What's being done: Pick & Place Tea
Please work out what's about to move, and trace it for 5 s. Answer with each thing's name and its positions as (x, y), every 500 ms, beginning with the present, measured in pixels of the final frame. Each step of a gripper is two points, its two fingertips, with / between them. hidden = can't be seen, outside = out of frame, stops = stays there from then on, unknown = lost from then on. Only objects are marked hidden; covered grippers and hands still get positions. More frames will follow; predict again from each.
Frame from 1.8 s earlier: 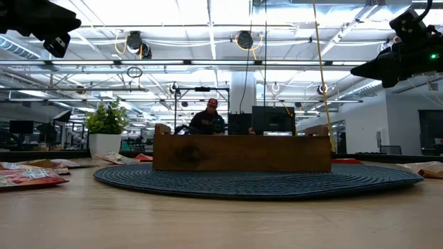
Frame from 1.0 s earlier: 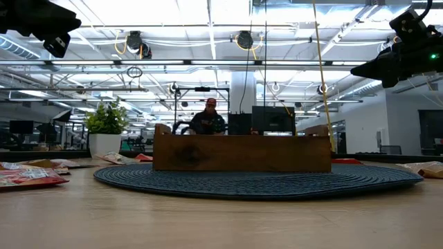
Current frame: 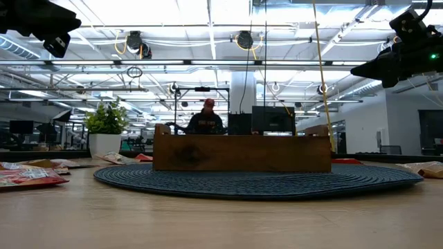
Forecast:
robot's right gripper: (351, 79)/(351, 79) (351, 79)/(351, 79) (351, 79)/(351, 79) (351, 79)/(351, 79) (351, 79)/(351, 79) (351, 79)/(351, 79) (351, 79)/(351, 79) (350, 77)/(350, 77) (347, 40)/(347, 41) (325, 44)/(327, 47) (277, 109)/(286, 109)

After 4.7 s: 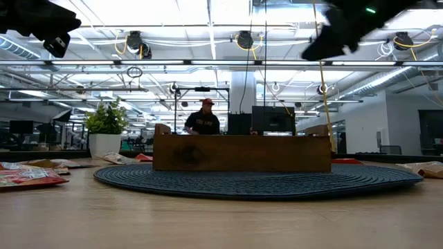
red tea packet: hidden hidden hidden hidden hidden (249, 86) (212, 56) (197, 35) (194, 20) (196, 17) (196, 17)
robot's left gripper: (83, 22)/(79, 16) (83, 22)/(79, 16) (83, 22)/(79, 16) (83, 22)/(79, 16) (83, 22)/(79, 16) (87, 8)/(83, 1) outside outside (141, 10)/(138, 0) (199, 10)/outside (191, 0)/outside
robot's right gripper: (296, 57)/(302, 60) (291, 138)/(301, 137) (301, 164)/(310, 162) (306, 164)/(311, 162) (297, 146)/(298, 146) (243, 69)/(243, 71) (212, 55)/(211, 57) (201, 33)/(201, 35) (202, 22)/(201, 24) stops

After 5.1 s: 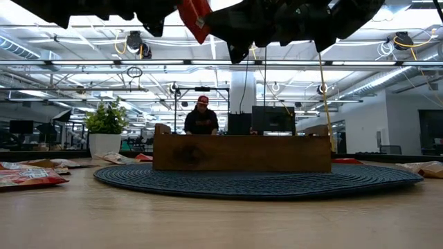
red tea packet: (196, 17) (197, 13) (196, 7) (197, 3) (197, 2) (192, 20) (189, 58) (193, 109) (192, 130) (190, 137) (190, 137)
robot's left gripper: outside (194, 11)/outside outside outside outside outside (188, 42)/(188, 42) (197, 93)/(197, 93) (195, 113)/(195, 113) (192, 119)/(192, 119) (195, 115)/(195, 114)
robot's right gripper: (202, 21)/(201, 22) (204, 7)/(203, 9) (204, 0)/(202, 2) outside outside (200, 2)/(197, 10) (206, 13)/(204, 23) (209, 19)/(208, 28) stops

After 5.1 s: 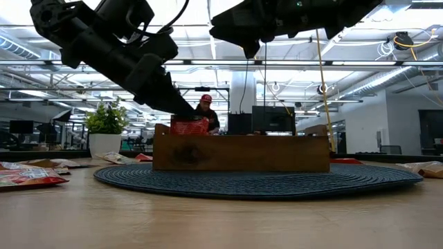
red tea packet: (342, 162) (342, 162) (342, 162) (342, 162) (342, 162) (344, 162) (320, 141) (283, 102) (247, 61) (244, 50) (241, 51)
robot's left gripper: (196, 113)/(197, 112) (195, 70)/(196, 67) outside (168, 8)/(166, 0) (170, 12)/(168, 5) (170, 11)/(168, 4) (170, 11)/(168, 4) (176, 13)/(175, 5) (196, 10)/(195, 1) (202, 12)/(205, 3) (225, 29)/(230, 22)
robot's right gripper: (210, 21)/(208, 30) (220, 20)/(219, 29) (294, 90)/(296, 91) (326, 149)/(331, 144) (344, 163)/(349, 156) (350, 172)/(354, 167) (342, 158)/(342, 158) (257, 37)/(257, 37) (235, 53)/(235, 53) (245, 49)/(245, 49) (238, 59)/(238, 59)

